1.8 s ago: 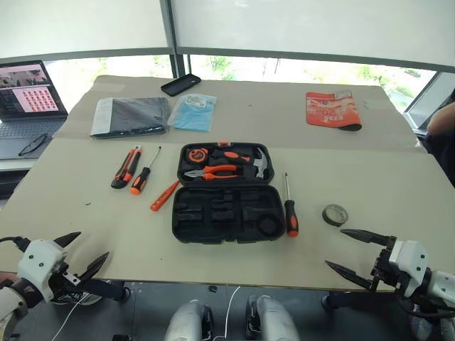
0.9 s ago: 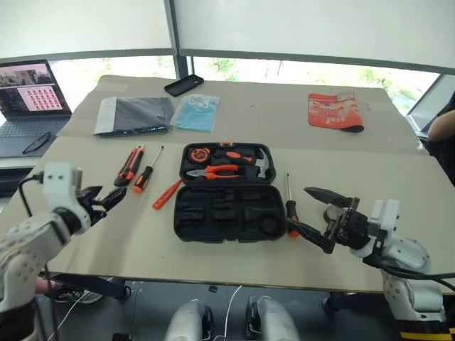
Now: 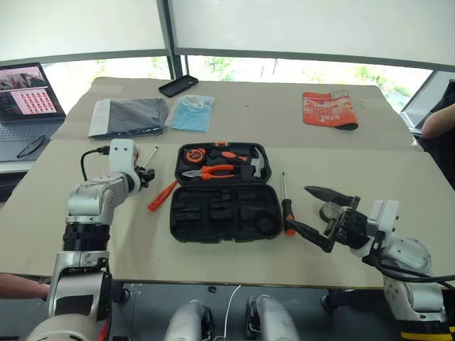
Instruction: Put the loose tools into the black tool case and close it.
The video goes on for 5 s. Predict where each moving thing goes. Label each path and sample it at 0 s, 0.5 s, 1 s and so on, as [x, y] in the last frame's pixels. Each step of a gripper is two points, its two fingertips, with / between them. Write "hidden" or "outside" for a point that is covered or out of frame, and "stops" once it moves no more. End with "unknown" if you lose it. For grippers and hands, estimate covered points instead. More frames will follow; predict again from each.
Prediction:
black and orange flathead screwdriver: [142, 175] [142, 172] [177, 178] [217, 188] [218, 190] [219, 193] [221, 194] [224, 196] [224, 197] [222, 197] [220, 198]
left gripper: [135, 174]/[154, 173] [136, 177]/[147, 176] [172, 179]/[177, 183] [214, 184]/[216, 191] [217, 185]/[218, 192] [220, 186]/[220, 193] [224, 185]/[225, 190] [226, 189]/[227, 194] [203, 170]/[211, 188] [194, 177]/[204, 203] [190, 191]/[200, 223]
right gripper: [304, 187]/[286, 219] [301, 182]/[284, 214] [311, 175]/[292, 207] [321, 173]/[301, 205] [318, 177]/[298, 208] [315, 180]/[295, 211] [311, 182]/[292, 212] [312, 184]/[291, 211] [348, 210]/[322, 231] [345, 210]/[319, 225] [330, 201]/[305, 211]

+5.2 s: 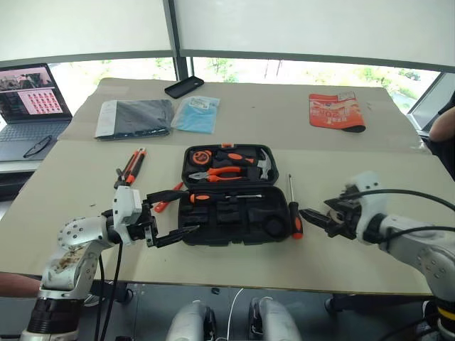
black tool case: [232, 195] [232, 195] [232, 195] [231, 195] [227, 195] [229, 195] [227, 196] [226, 196] [221, 196] [220, 197] [224, 196]
black and orange flathead screwdriver: [220, 198] [220, 198] [220, 198] [219, 198] [215, 197] [216, 198] [215, 198] [214, 198] [209, 199] [208, 199] [212, 198]
black and orange Phillips screwdriver: [294, 211] [294, 211] [295, 211] [300, 203] [247, 181] [239, 201] [240, 204] [240, 205] [236, 205] [237, 205] [240, 205]
orange voltage tester pen: [168, 198] [168, 198] [168, 198] [167, 198] [164, 198] [164, 198] [164, 198] [164, 198] [159, 200] [157, 200] [162, 198]
orange and black utility knife: [130, 169] [130, 169] [130, 169] [129, 169] [124, 170] [124, 170] [124, 170] [124, 170] [119, 172] [119, 173] [123, 170]
left gripper: [190, 193]/[200, 227] [193, 194]/[203, 228] [206, 201]/[212, 238] [208, 201]/[215, 240] [174, 198]/[188, 231] [171, 200]/[187, 232] [172, 200]/[188, 232] [171, 201]/[187, 232] [167, 202]/[184, 232] [125, 203]/[150, 224] [66, 236]/[97, 245]
right gripper: [323, 202]/[299, 211] [313, 208]/[292, 217] [304, 217]/[294, 221] [308, 208]/[298, 213] [259, 179]/[255, 190] [247, 196]/[247, 207] [252, 194]/[256, 210] [239, 197]/[241, 205] [227, 200]/[228, 204] [238, 178]/[236, 187] [291, 189]/[281, 218]

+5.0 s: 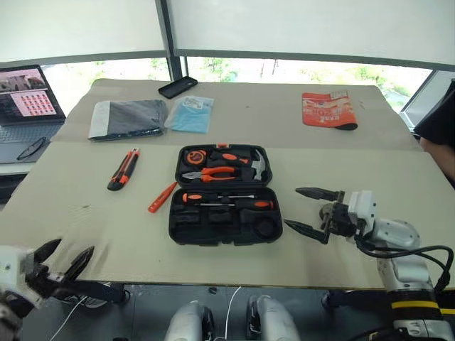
orange voltage tester pen: [162, 198] [160, 200] [161, 197] [165, 189] [186, 189] [202, 212] [199, 213] stops
left gripper: [62, 239]/[94, 247] [134, 188]/[157, 200] [149, 192]/[164, 200] [159, 188]/[165, 196] [176, 189]/[180, 198] [194, 210]/[197, 218] [192, 209]/[195, 218] [194, 204]/[195, 208] [199, 207]/[200, 210] stops
right gripper: [295, 190]/[284, 220] [265, 162]/[254, 201] [264, 163]/[253, 202] [274, 172]/[263, 209] [288, 181]/[278, 218] [289, 188]/[281, 225] [288, 187]/[279, 223] [284, 182]/[273, 218] [281, 182]/[271, 217] [279, 182]/[269, 215] [277, 182]/[267, 214]

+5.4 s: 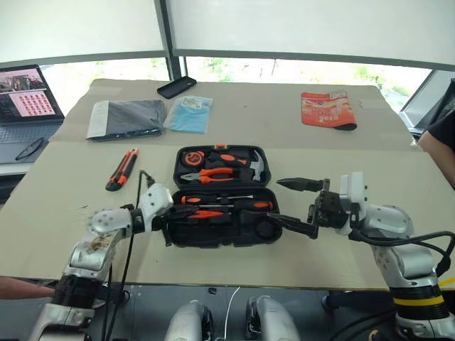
orange and black utility knife: [123, 170] [123, 170] [123, 170] [124, 169] [126, 168] [142, 172] [200, 215] [214, 225] [218, 228] stops
left gripper: [198, 207]/[199, 211] [77, 209]/[109, 214] [51, 211]/[84, 207] [114, 170]/[131, 167] [121, 166]/[135, 166] [140, 166]/[152, 172] [198, 211]/[202, 223] [212, 220]/[215, 234] [216, 220]/[219, 233] [216, 214]/[218, 221] [217, 221]/[218, 225]
right gripper: [276, 182]/[266, 214] [290, 184]/[278, 216] [293, 178]/[278, 208] [287, 162]/[270, 193] [288, 168]/[271, 200] [291, 177]/[276, 210] [306, 203]/[294, 239] [307, 208]/[296, 245] [304, 206]/[292, 242] [303, 204]/[290, 239] [302, 202]/[290, 237]

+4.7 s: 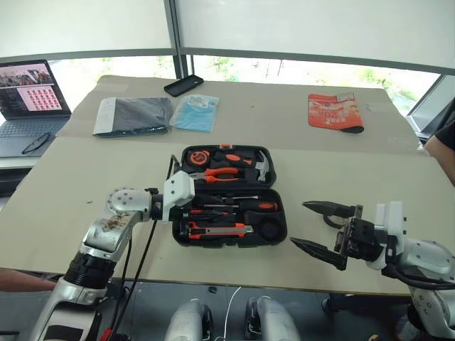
roll of black tape: [334, 216] [334, 216] [334, 216] [334, 216] [334, 216] [334, 216] [335, 216] [316, 216] [277, 218] [273, 228] [269, 230]
left gripper: [217, 212]/[218, 216] [217, 222]/[218, 226] [219, 223]/[219, 228] [200, 216]/[202, 233] [178, 202]/[183, 237] [195, 204]/[201, 239] [204, 213]/[210, 250] [205, 216]/[210, 255] [199, 221]/[205, 260] [196, 226]/[200, 266] [183, 219]/[189, 249]
right gripper: [302, 204]/[289, 238] [301, 202]/[289, 237] [302, 200]/[289, 233] [339, 213]/[321, 240] [383, 227]/[361, 250] [360, 213]/[344, 241] [340, 214]/[329, 238] [314, 219]/[307, 229] [275, 222]/[272, 231] [272, 228]/[268, 241] [267, 210]/[264, 231]

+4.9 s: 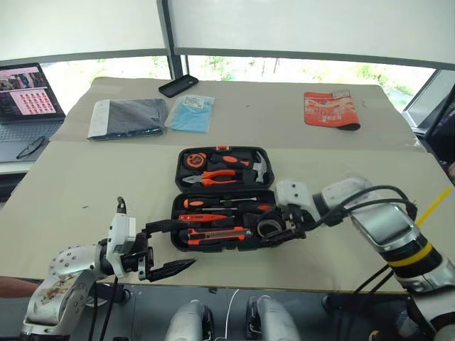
black tool case: [227, 199] [226, 200] [224, 202] [227, 213] [227, 213] [227, 213] [228, 207] [225, 195] [217, 220] [225, 228] [225, 228]
black and orange flathead screwdriver: [215, 202] [214, 202] [212, 205] [215, 215] [215, 215] [215, 215] [216, 211] [213, 204] [205, 209] hidden hidden
black and orange Phillips screwdriver: [242, 208] [242, 208] [239, 211] [244, 224] [244, 224] [244, 224] [245, 220] [242, 210] [233, 219] hidden hidden
orange voltage tester pen: [204, 217] [203, 218] [200, 221] [203, 232] [203, 232] [203, 232] [204, 226] [200, 217] [192, 224] hidden hidden
orange and black utility knife: [216, 235] [215, 236] [212, 239] [215, 252] [215, 252] [215, 252] [215, 245] [211, 232] [201, 244] hidden hidden
roll of black tape: [269, 229] [269, 231] [266, 235] [272, 251] [272, 251] [272, 251] [272, 244] [269, 230] [257, 245] hidden hidden
left gripper: [190, 225]/[196, 260] [157, 196]/[162, 204] [171, 193]/[173, 196] [181, 203]/[182, 206] [151, 186]/[170, 195] [185, 185]/[185, 190] [190, 180]/[190, 185] [175, 176]/[178, 180] [148, 196]/[157, 201] [128, 203]/[143, 213] [180, 181]/[182, 184]
right gripper: [264, 216]/[262, 241] [276, 186]/[275, 193] [270, 191]/[270, 194] [272, 204]/[272, 207] [301, 178]/[285, 190] [271, 180]/[270, 185] [270, 182]/[270, 187] [273, 177]/[271, 182] [286, 200]/[279, 208] [299, 232]/[294, 245] [266, 278]/[265, 282]

